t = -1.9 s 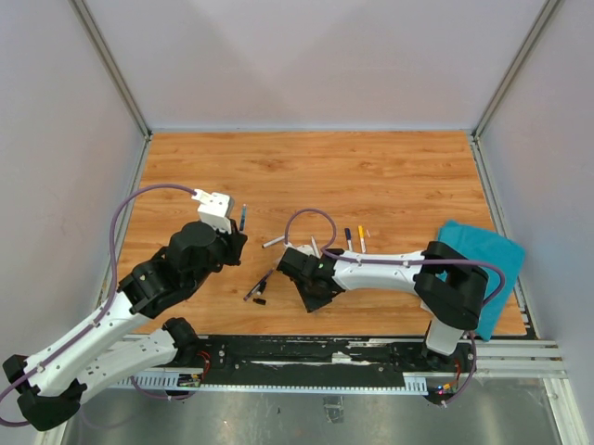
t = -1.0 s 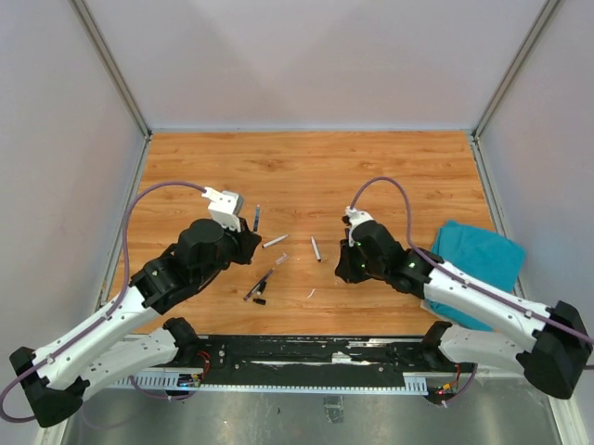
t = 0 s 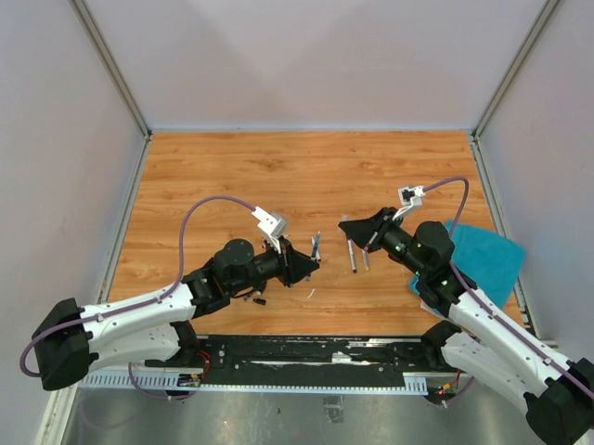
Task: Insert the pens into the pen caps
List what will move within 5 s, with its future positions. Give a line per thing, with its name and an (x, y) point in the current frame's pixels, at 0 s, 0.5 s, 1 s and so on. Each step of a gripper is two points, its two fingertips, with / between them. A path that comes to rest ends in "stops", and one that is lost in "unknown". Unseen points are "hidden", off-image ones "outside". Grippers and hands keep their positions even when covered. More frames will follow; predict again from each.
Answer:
clear pen cap: (344, 220) (335, 213) (332, 215) (330, 216) (330, 219) (329, 221) (327, 225) (325, 228) (323, 229) (319, 220) (320, 225)
robot's right gripper: (341, 223)/(344, 222) (333, 216)/(335, 215) (330, 217)/(331, 217) (328, 218)/(330, 218) (327, 220)/(329, 220) (328, 222)/(329, 221) (325, 227)/(326, 226) (323, 231)/(324, 230) (321, 232)/(323, 231) (329, 239)/(339, 231) (332, 222)/(349, 215)

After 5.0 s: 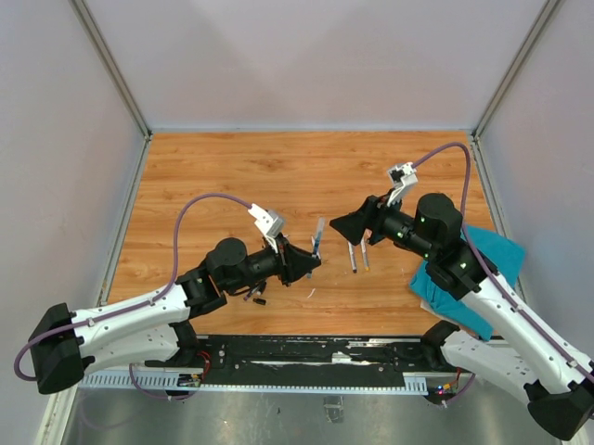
blue pen: (315, 251) (318, 255) (318, 255) (318, 255) (314, 259) (310, 264) (305, 275) (301, 284) (300, 284) (301, 261) (303, 255)
clear pen cap: (320, 225) (326, 231) (326, 233) (326, 233) (321, 237) (316, 242) (314, 246) hidden hidden (305, 232) (306, 229)
robot's left gripper: (319, 259)/(320, 261) (323, 261)/(324, 262) (323, 261)/(324, 263) (323, 262)/(324, 263) (321, 262)/(323, 263) (315, 266)/(316, 268) (309, 278)/(310, 279) (306, 286)/(307, 288) (304, 288)/(305, 289) (307, 265)/(308, 266) (305, 262)/(306, 263)
robot's right gripper: (331, 222)/(348, 215) (323, 222)/(337, 214) (320, 223)/(329, 219) (320, 223)/(324, 221) (318, 226)/(321, 225) (311, 234)/(313, 232) (306, 250)/(309, 249) (303, 259)/(307, 258) (305, 260)/(308, 259) (315, 262)/(330, 251) (342, 253)/(365, 240)

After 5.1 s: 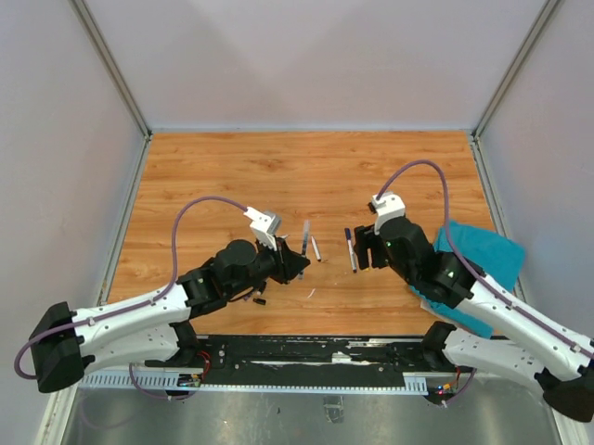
blue pen: (303, 254) (327, 244) (337, 250) stops
clear pen cap: (306, 228) (325, 217) hidden hidden hidden hidden hidden hidden (338, 236) stops
robot's left gripper: (307, 258)/(309, 259) (333, 247)/(335, 247) (342, 254)/(344, 254) (337, 259)/(339, 259) (335, 257)/(339, 256) (335, 257)/(341, 256) (335, 251)/(344, 250) (321, 238)/(329, 239) (289, 245)/(300, 248) (273, 261)/(283, 264) (265, 269)/(273, 272)
robot's right gripper: (356, 247)/(380, 238) (377, 257)/(403, 253) (383, 266)/(409, 263) (382, 270)/(408, 268) (381, 271)/(407, 269) (381, 271)/(407, 270) (381, 271)/(406, 270) (377, 272)/(403, 269) (368, 271)/(394, 266) (357, 276)/(386, 269) (352, 280)/(378, 271)

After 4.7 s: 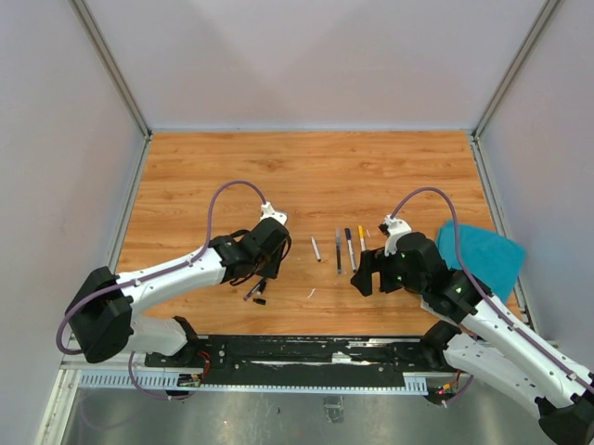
purple pen: (259, 284) (259, 284) (259, 284) (258, 283) (262, 275) (276, 258) (291, 250) (295, 250) stops
robot's left gripper: (267, 265)/(277, 268) (261, 271)/(269, 273) (263, 274)/(270, 277) (265, 271)/(268, 273) (262, 267)/(264, 267) (278, 238)/(280, 239) (290, 235)/(292, 235) (296, 236)/(297, 236) (295, 235)/(299, 235) (296, 245)/(303, 246) (299, 248)/(304, 249)
robot's right gripper: (353, 279)/(379, 271) (352, 280)/(378, 271) (351, 281)/(377, 272) (351, 282)/(376, 273) (350, 282)/(376, 272) (344, 273)/(367, 263) (301, 275)/(318, 265) (291, 266)/(300, 261) (292, 266)/(293, 266) stops

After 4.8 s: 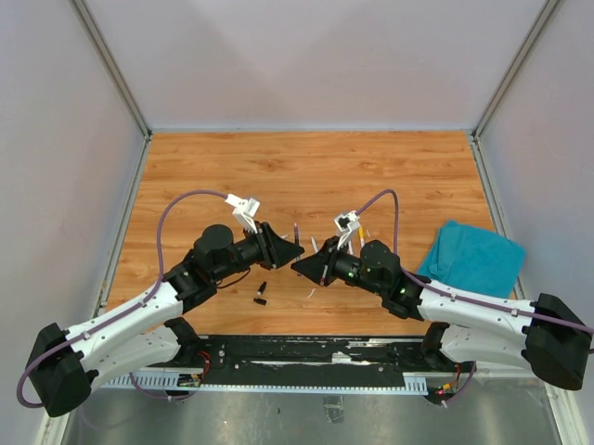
purple pen: (297, 248) (296, 247) (290, 244) (277, 237) (267, 241) (258, 240) (249, 238) (242, 238) (231, 235) (221, 233) (220, 233)
robot's left gripper: (298, 247)/(303, 248) (301, 249)/(302, 249) (297, 243)/(297, 243) (280, 238)/(280, 238) (267, 242)/(267, 242) (262, 241)/(262, 241) (253, 240)/(254, 240) (246, 238)/(246, 238) (239, 235)/(239, 235) (224, 232)/(224, 232) (224, 233)/(224, 233)
robot's right gripper: (293, 264)/(294, 263) (294, 262)/(295, 261) (298, 264)/(311, 257) (333, 268)/(351, 262) (345, 255)/(363, 250) (324, 268)/(339, 262) (300, 258)/(316, 249) (286, 252)/(307, 252) (285, 251)/(305, 257) (277, 254)/(295, 259) (279, 258)/(292, 261)

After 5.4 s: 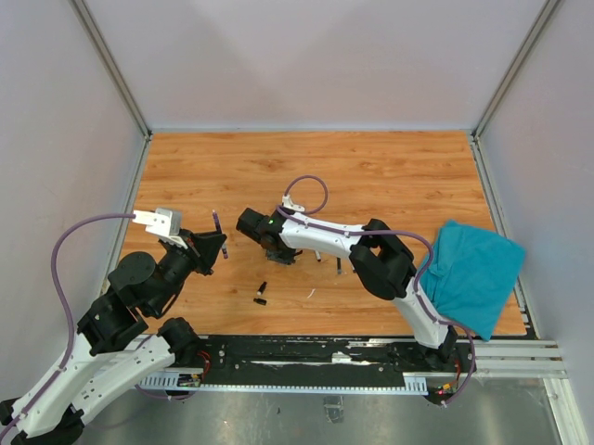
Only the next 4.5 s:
purple pen: (220, 234) (222, 234) (223, 234) (224, 234) (228, 234) (243, 237) (270, 246) (292, 256) (304, 265) (312, 272)
clear pinkish pen cap: (281, 259) hidden hidden hidden hidden (338, 308) hidden hidden hidden (331, 232)
robot's left gripper: (224, 233)/(224, 233) (224, 233)/(224, 233) (226, 233)/(227, 233) (228, 233)/(228, 233) (228, 233)/(228, 233) (242, 235)/(242, 235) (271, 246)/(272, 246) (292, 258)/(292, 258) (310, 269)/(310, 269) (316, 274)/(316, 274)
robot's right gripper: (283, 260)/(287, 261) (296, 275)/(301, 274) (332, 301)/(336, 298) (334, 306)/(340, 301) (334, 306)/(338, 302) (340, 303)/(342, 302) (328, 277)/(330, 276) (325, 262)/(327, 261) (329, 243)/(330, 243) (329, 233)/(329, 232)

